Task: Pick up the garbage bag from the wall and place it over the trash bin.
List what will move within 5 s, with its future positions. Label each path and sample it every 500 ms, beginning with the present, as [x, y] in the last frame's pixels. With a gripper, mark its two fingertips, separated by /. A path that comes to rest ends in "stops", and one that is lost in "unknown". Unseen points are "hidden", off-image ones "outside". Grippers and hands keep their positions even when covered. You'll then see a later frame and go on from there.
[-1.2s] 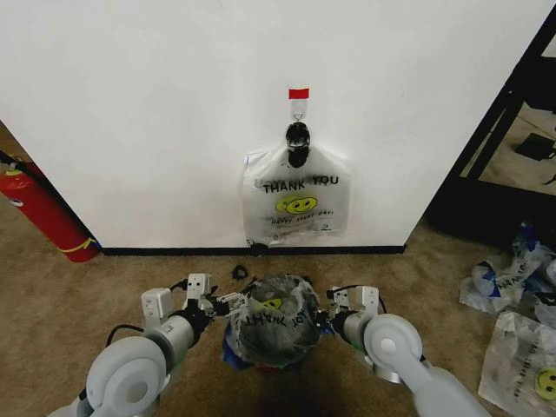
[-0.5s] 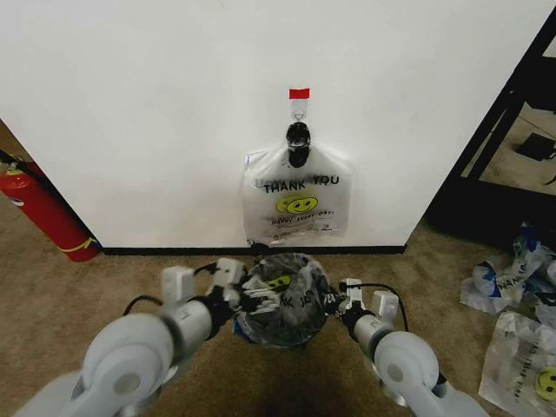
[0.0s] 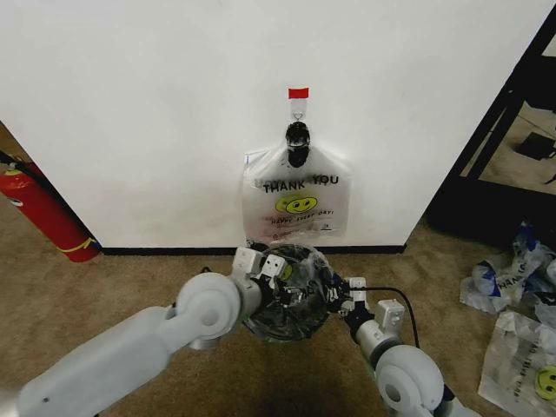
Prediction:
translucent smiley plastic bag: [289, 293] [288, 295] [286, 296] [285, 297] [286, 296] [286, 295] [259, 295] stops
red trash bin: [288, 295] [286, 297] [284, 296] [284, 297] [284, 296] [285, 295] [261, 298] [261, 307] stops
robot's left gripper: [287, 285]/[303, 291] [292, 281]/[292, 281] [295, 293]/[296, 293] [291, 287]/[291, 287] [296, 288]/[296, 288] [299, 277]/[299, 277] [244, 246]/[245, 246] [183, 254]/[186, 253] [190, 259]/[210, 254] [160, 254]/[195, 250] [139, 265]/[178, 262]
robot's right gripper: [326, 278]/[325, 278] [327, 281]/[327, 281] [324, 279]/[323, 279] [328, 281]/[327, 281] [327, 281]/[326, 281] [326, 281]/[326, 281] [299, 290]/[299, 290] [302, 297]/[298, 296] [316, 299]/[300, 292] [368, 280]/[340, 273] [443, 280]/[396, 277]

